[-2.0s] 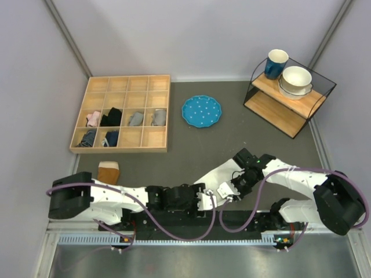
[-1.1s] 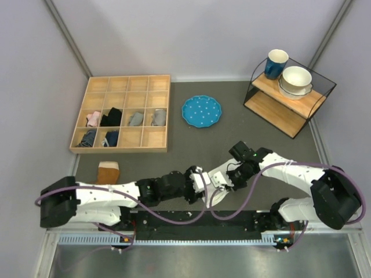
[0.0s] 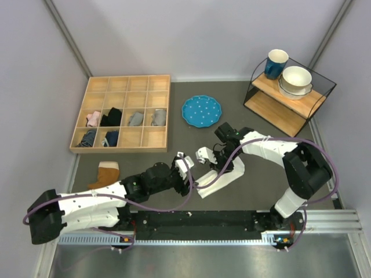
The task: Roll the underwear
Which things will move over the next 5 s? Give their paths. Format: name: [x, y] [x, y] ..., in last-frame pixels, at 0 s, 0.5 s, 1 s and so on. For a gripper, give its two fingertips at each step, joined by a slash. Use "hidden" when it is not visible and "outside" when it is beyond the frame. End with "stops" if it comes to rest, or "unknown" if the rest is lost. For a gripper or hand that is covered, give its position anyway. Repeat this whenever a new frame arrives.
white underwear: [220, 177] [220, 177] [220, 177] [220, 177] [220, 177] [220, 177] [214, 172] [206, 165] [207, 169] [210, 172] [211, 173]
robot's left gripper: [190, 171]/[198, 183] [189, 169]/[201, 182] [214, 170]/[221, 180] [215, 169]/[220, 178] [215, 167]/[220, 175] [218, 172]/[219, 173] [210, 164]/[210, 164] [200, 158]/[200, 158] [207, 167]/[207, 167] [205, 168]/[207, 168] [201, 160]/[209, 162]
robot's right gripper: [218, 174]/[218, 172] [226, 155]/[228, 149] [235, 142]/[239, 135] [236, 143]/[239, 136] [237, 143]/[241, 136] [238, 143]/[242, 136] [235, 145]/[239, 138] [235, 146]/[238, 140] [231, 151]/[234, 144] [228, 154]/[230, 147] [226, 155]/[229, 150]

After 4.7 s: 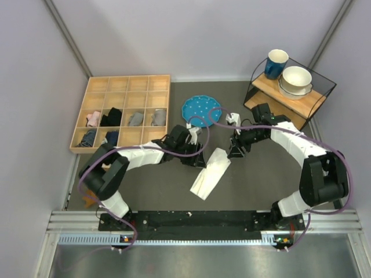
white underwear: [211, 173] [211, 173] [211, 173] [211, 173] [212, 173] [213, 174] [213, 175] [204, 167] [197, 159] stops
robot's left gripper: [199, 165]/[206, 166] [206, 158]/[214, 159] [206, 157]/[214, 158] [207, 155]/[215, 157] [211, 158]/[218, 161] [214, 163]/[216, 164] [213, 163]/[213, 163] [200, 153]/[200, 153] [192, 147]/[192, 147] [180, 138]/[188, 139] [136, 124]/[155, 129]
robot's right gripper: [227, 157]/[229, 150] [224, 152]/[227, 149] [226, 154]/[226, 154] [228, 156]/[231, 154] [232, 149]/[236, 146] [231, 149]/[236, 146] [231, 149]/[236, 146] [232, 149]/[236, 147] [231, 150]/[235, 147] [220, 162]/[222, 153] [206, 193]/[200, 178]

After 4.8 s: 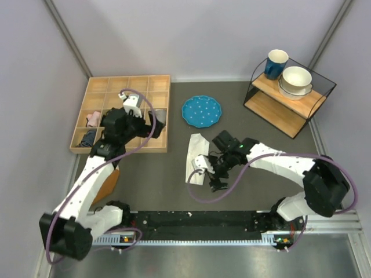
robot's left gripper: [146, 121]/[164, 124] [125, 134]/[146, 139] [124, 134]/[145, 141] [139, 137]/[157, 152] [159, 146]/[168, 167] [196, 173]/[196, 193] [202, 175]/[202, 191] [204, 179]/[204, 183] [204, 181]/[204, 181] [202, 178]/[202, 178] [202, 175]/[202, 175]
robot's right gripper: [211, 190]/[204, 173] [203, 191]/[199, 178] [198, 181]/[198, 179] [204, 182]/[204, 182] [206, 181]/[206, 181] [207, 179]/[207, 179] [207, 181]/[207, 181] [208, 181]/[208, 181] [210, 174]/[210, 173] [216, 163]/[216, 161] [218, 174]/[216, 166]

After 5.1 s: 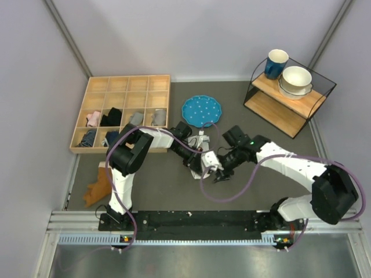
white underwear: [200, 158] [200, 157] [199, 157] [199, 155] [199, 152] [198, 150] [202, 158] [208, 166] [210, 168] stops
robot's left gripper: [202, 175]/[202, 175] [202, 174]/[202, 174] [200, 169]/[202, 170] [178, 153]/[182, 154] [172, 151]/[177, 158] [141, 140]/[150, 145] [167, 152]/[172, 160] [178, 157]/[180, 168] [192, 164]/[192, 178] [207, 192]/[203, 202] [211, 181]/[209, 191]
robot's right gripper: [212, 181]/[208, 174] [207, 182]/[203, 175] [208, 180]/[205, 174] [208, 179]/[206, 173] [205, 175]/[203, 169] [202, 167]/[202, 166] [205, 171]/[205, 171] [215, 186]/[215, 186] stops

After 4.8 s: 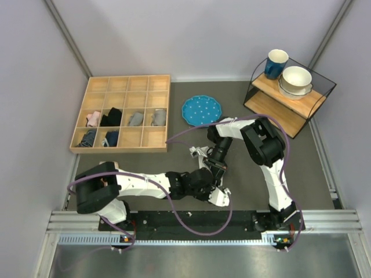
robot's left gripper: [212, 182]/[210, 192] [210, 185]/[210, 185] [206, 183]/[206, 183] [209, 178]/[209, 178] [209, 177]/[209, 177] [210, 176]/[210, 176] [203, 165]/[205, 168] [188, 159]/[190, 167] [200, 173]/[201, 183] [213, 180]/[212, 189] [212, 182]/[212, 182]
robot's right gripper: [216, 184]/[216, 184] [216, 184]/[216, 184] [222, 167]/[222, 165] [235, 158]/[235, 153] [226, 180]/[222, 170] [216, 179]/[213, 171] [216, 180]/[215, 179] [219, 183]/[219, 182] [220, 182]/[220, 182] stops

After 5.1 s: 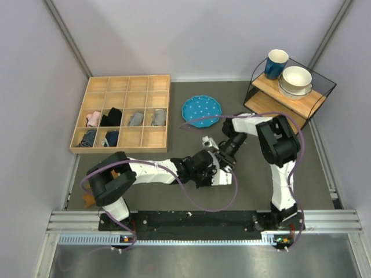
robot's left gripper: [212, 182]/[212, 182] [205, 175]/[206, 175] [208, 172]/[208, 173] [209, 168]/[210, 169] [194, 157]/[197, 162] [207, 173]/[207, 181] [216, 177]/[216, 185] [216, 179]/[216, 181] [216, 173]/[216, 174] [216, 172]/[216, 173] [211, 167]/[213, 169]
robot's right gripper: [222, 178]/[222, 176] [232, 155]/[233, 147] [220, 184]/[215, 172] [215, 173]/[214, 170] [220, 177]/[219, 175] [220, 179]/[220, 178] [221, 180]/[221, 179] [225, 172]/[225, 170] [237, 161]/[238, 147] [227, 183]/[220, 165] [222, 173]/[221, 171]

